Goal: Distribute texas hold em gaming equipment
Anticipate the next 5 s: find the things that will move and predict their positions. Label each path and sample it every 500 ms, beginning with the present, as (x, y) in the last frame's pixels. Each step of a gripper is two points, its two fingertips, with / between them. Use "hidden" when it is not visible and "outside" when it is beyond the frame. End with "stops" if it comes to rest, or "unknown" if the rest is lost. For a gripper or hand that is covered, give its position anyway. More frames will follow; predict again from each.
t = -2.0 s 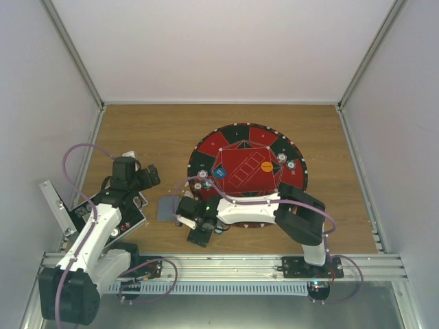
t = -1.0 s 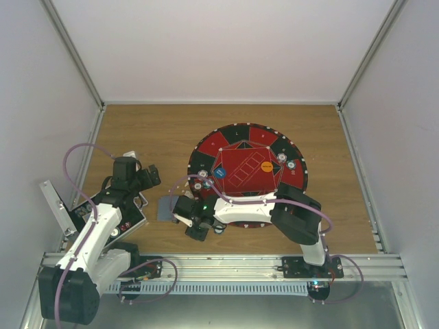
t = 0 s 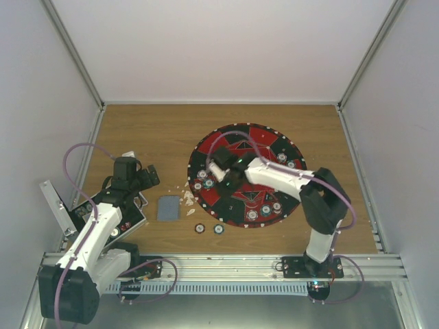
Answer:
robot's left gripper: (131, 178)/(154, 170) (131, 179)/(155, 171) (132, 181)/(156, 173) (132, 181)/(156, 173) (135, 184)/(157, 175) (149, 201)/(173, 194) (152, 204)/(176, 199) (154, 208)/(178, 204) (157, 210)/(182, 207) (157, 213)/(182, 210) (160, 213)/(179, 212)
robot's right gripper: (219, 195)/(226, 188) (274, 155)/(282, 154) (285, 153)/(294, 153) (289, 149)/(298, 149) (283, 148)/(301, 149) (285, 127)/(308, 130) (277, 140)/(298, 144) (257, 142)/(276, 140) (254, 142)/(273, 139) stops

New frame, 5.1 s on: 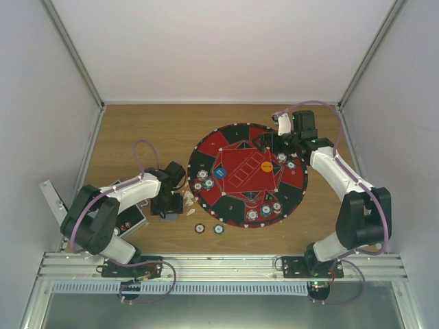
deck of blue-backed cards: (169, 208) (171, 208) (173, 205) (175, 201) (178, 198) (191, 192) (204, 187) (213, 183) stops
robot's left gripper: (161, 213)/(178, 212) (162, 211)/(180, 210) (161, 211)/(181, 211) (164, 212)/(180, 212) (171, 194)/(186, 195) (201, 176)/(213, 183) (211, 181)/(220, 192) (209, 181)/(219, 192) (209, 180)/(218, 190) (207, 181)/(216, 191) (206, 182)/(215, 192)
robot's right gripper: (253, 142)/(272, 138) (252, 142)/(270, 139) (252, 143)/(270, 139) (252, 143)/(270, 139) (251, 147)/(270, 144) (245, 160)/(260, 162) (231, 163)/(240, 169) (220, 175)/(226, 179) (219, 176)/(223, 179) stops

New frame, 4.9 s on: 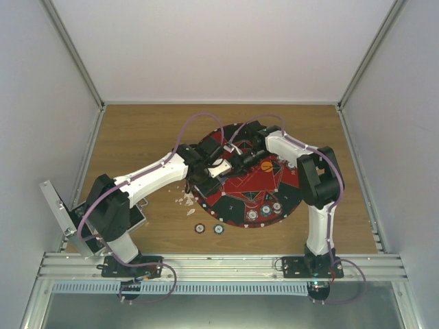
blue-backed playing card: hidden (219, 178) (232, 165) (229, 161) (225, 158) stops
blue-backed playing card: hidden hidden hidden hidden hidden hidden hidden hidden hidden (213, 180) (225, 177)
robot's left gripper: (206, 182)/(215, 192) (205, 182)/(215, 192) (202, 185)/(211, 196) (196, 181)/(206, 191) (195, 180)/(205, 190) (196, 180)/(206, 190) (199, 182)/(209, 192) stops
robot's right gripper: (221, 176)/(223, 177) (223, 174)/(223, 174) (240, 160)/(240, 160) (232, 145)/(232, 145) (227, 153)/(230, 154) (228, 145)/(241, 147) (217, 169)/(225, 173) (212, 177)/(219, 180) (211, 182)/(215, 183) (213, 179)/(216, 180) (217, 175)/(217, 175)

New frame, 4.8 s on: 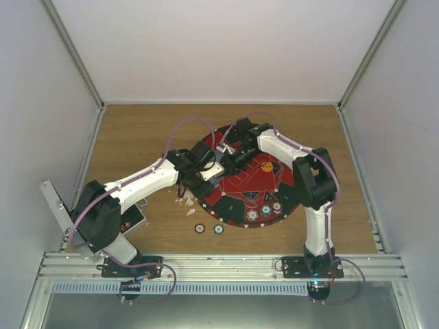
blue-backed playing card: (215, 178) (247, 173) (276, 171) (280, 174) stops
robot's right gripper: (215, 177)/(217, 177) (231, 162)/(231, 162) (281, 169)/(281, 169) (287, 173)/(287, 173) (289, 162)/(305, 170) (230, 164)/(243, 168) (212, 176)/(222, 179) (210, 183)/(217, 185) (210, 182)/(217, 184) (212, 180)/(219, 182) (214, 178)/(214, 178)

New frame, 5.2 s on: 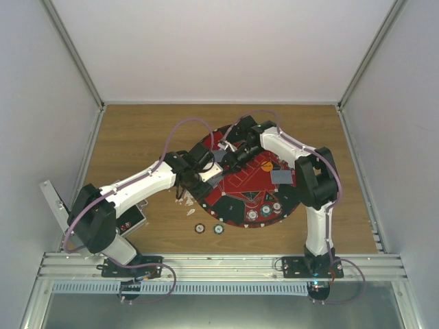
blue-backed playing card: (215, 178) (230, 175) (228, 192) (227, 196) stops
robot's right gripper: (217, 174)/(217, 174) (241, 171)/(241, 171) (233, 188)/(233, 188) (235, 180)/(241, 179) (215, 175)/(222, 176) (208, 181)/(214, 183) (209, 182)/(214, 184) (212, 178)/(216, 180) stops

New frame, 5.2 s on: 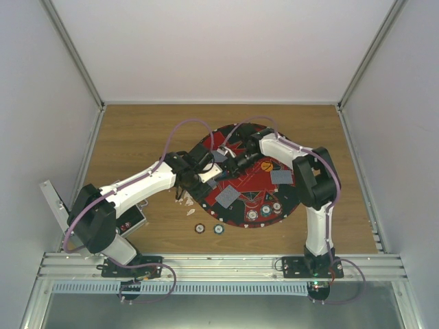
blue-backed playing card: hidden (219, 168) (223, 154) stops
robot's right gripper: (216, 180)/(216, 180) (246, 162)/(246, 162) (235, 148)/(235, 148) (234, 152)/(234, 152) (235, 153)/(237, 154) (233, 147)/(245, 149) (213, 181)/(221, 183) (211, 184)/(217, 186) (209, 184)/(214, 186) (212, 184)/(217, 186) (214, 182)/(215, 182)

